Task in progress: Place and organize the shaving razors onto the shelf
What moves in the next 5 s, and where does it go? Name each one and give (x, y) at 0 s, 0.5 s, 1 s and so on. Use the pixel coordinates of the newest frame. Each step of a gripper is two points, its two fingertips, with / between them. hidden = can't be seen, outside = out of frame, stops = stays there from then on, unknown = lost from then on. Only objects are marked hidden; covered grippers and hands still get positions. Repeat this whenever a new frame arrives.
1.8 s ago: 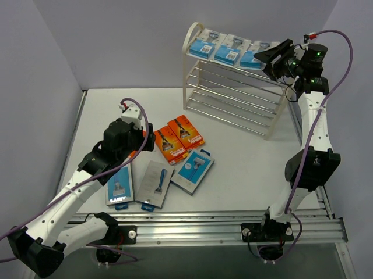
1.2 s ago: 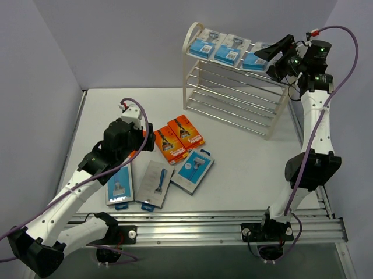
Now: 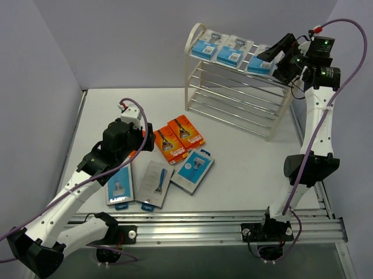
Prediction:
robot's left gripper: (138, 132)/(156, 136) (138, 132)/(156, 136) (137, 132)/(156, 136) (137, 132)/(156, 136) (137, 132)/(156, 136) (137, 132)/(156, 136) (137, 132)/(156, 136) (137, 133)/(156, 137) (135, 132)/(154, 135) (130, 135)/(150, 135) (110, 157)/(129, 148)
robot's right gripper: (258, 56)/(269, 71) (259, 56)/(270, 71) (261, 56)/(272, 71) (261, 54)/(272, 69) (258, 52)/(269, 67) (258, 50)/(268, 64) (257, 48)/(267, 63) (256, 52)/(267, 66) (245, 74)/(261, 82) (226, 106)/(244, 107) (209, 134)/(227, 133)

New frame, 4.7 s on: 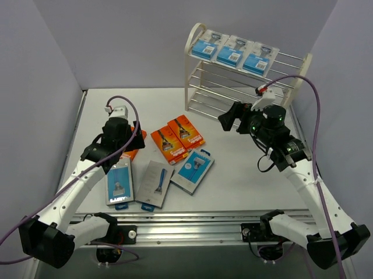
blue razor box: (119, 183) (119, 183) (120, 182) (122, 181) (124, 179) (127, 178) (135, 172) (142, 167) (144, 166) stops
orange razor box: (129, 144) (129, 144) (129, 144) (128, 143) (127, 142) (126, 141) (124, 141) stops
robot's left gripper: (123, 142)/(143, 139) (109, 166)/(127, 154) (99, 182)/(113, 166) (95, 183)/(106, 166) (102, 179)/(113, 163) (112, 173)/(123, 158) (124, 161)/(137, 149) (142, 150)/(156, 140) (142, 143)/(157, 134) (130, 172)/(140, 157) (122, 183)/(131, 165)
robot's right gripper: (220, 116)/(238, 116) (208, 138)/(225, 136) (206, 141)/(223, 138) (206, 141)/(223, 139) (206, 141)/(223, 139) (207, 141)/(224, 139) (207, 141)/(224, 139) (207, 142)/(224, 140) (206, 144)/(223, 142) (203, 146)/(220, 144) (202, 147)/(219, 144)

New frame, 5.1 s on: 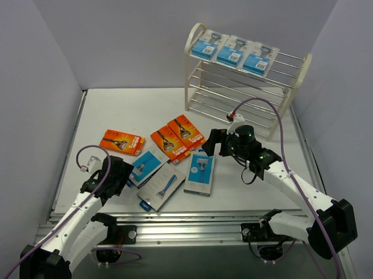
blue razor box: (145, 166) (149, 163) (153, 157) (154, 156) (154, 156) (154, 156) (154, 156) (154, 156) (155, 153) (156, 148) (159, 149)
orange razor box: (170, 144) (172, 143) (177, 139) (179, 138) stops
orange razor box: (186, 133) (188, 132) (194, 128) (195, 127) stops
robot's left gripper: (123, 185)/(131, 167) (127, 179)/(136, 162) (131, 169)/(142, 155) (131, 173)/(142, 158) (133, 171)/(141, 160) (134, 170)/(138, 164) (135, 167)/(137, 165) (135, 168)/(135, 168) (135, 159)/(135, 159) (140, 150)/(140, 150) (143, 149)/(143, 149)
robot's right gripper: (202, 147)/(219, 144) (202, 147)/(219, 144) (202, 147)/(219, 145) (202, 147)/(220, 145) (202, 147)/(220, 145) (203, 147)/(220, 145) (203, 147)/(220, 145) (203, 148)/(220, 146) (200, 147)/(217, 146) (181, 154)/(193, 158) (167, 159)/(175, 168)

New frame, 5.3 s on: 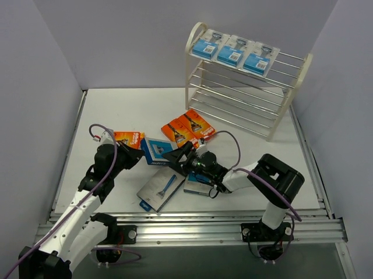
blue razor box: (160, 152) (160, 153) (159, 151) (159, 148) (158, 144) (158, 141) (166, 133) (175, 125) (173, 121) (168, 122) (167, 124)
robot's left gripper: (144, 152)/(144, 151) (144, 153)/(144, 153) (145, 154)/(145, 154) (145, 162)/(145, 162) (146, 165)/(146, 165) (146, 165)/(147, 165) (141, 165)/(147, 159) (141, 150)/(148, 143) (149, 142)/(152, 137) (152, 140)/(154, 135) (152, 138)/(153, 135)
robot's right gripper: (162, 156)/(169, 165) (156, 161)/(162, 171) (155, 154)/(161, 165) (158, 151)/(164, 160) (162, 149)/(165, 153) (163, 150)/(165, 153) (168, 142)/(170, 144) (180, 133)/(182, 135) (177, 130)/(179, 132) (173, 130)/(174, 133) (169, 132)/(170, 135)

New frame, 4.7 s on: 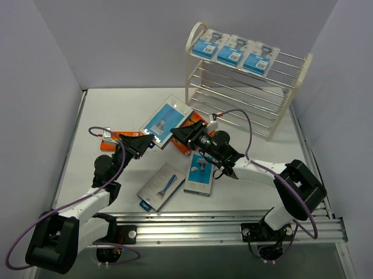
blue razor box: (167, 122) (167, 124) (167, 126) (175, 109) (186, 96) (199, 87) (207, 82) (207, 80) (207, 77) (207, 75) (207, 73)
robot's left gripper: (152, 139)/(153, 134) (152, 138)/(153, 135) (151, 137)/(151, 133) (153, 128)/(154, 124) (170, 106)/(170, 101) (183, 96)/(184, 91) (193, 88)/(194, 83) (195, 89)/(197, 85) (196, 86)/(198, 82) (198, 82)/(199, 77) (199, 82)/(200, 77)
robot's right gripper: (171, 131)/(172, 134) (169, 132)/(170, 134) (181, 128)/(184, 133) (206, 123)/(210, 129) (214, 131)/(221, 137) (218, 134)/(227, 139) (219, 135)/(230, 139) (213, 142)/(225, 145) (208, 148)/(220, 149) (205, 152)/(218, 152) (204, 153)/(217, 153)

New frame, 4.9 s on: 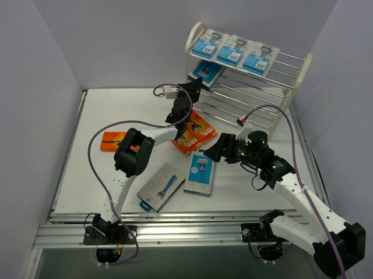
robot's left gripper: (199, 81)/(200, 77) (199, 83)/(201, 76) (199, 85)/(201, 75) (199, 91)/(203, 79) (191, 97)/(197, 85) (174, 87)/(181, 78) (139, 99)/(154, 95) (141, 117)/(157, 115) (142, 120)/(158, 119) stops
robot's right gripper: (204, 153)/(217, 153) (204, 155)/(217, 154) (204, 155)/(217, 155) (204, 155)/(218, 154) (208, 151)/(222, 151) (212, 136)/(227, 137) (209, 122)/(220, 121) (202, 107)/(214, 105) (202, 100)/(211, 98) (205, 96)/(215, 94) (203, 96)/(213, 94)

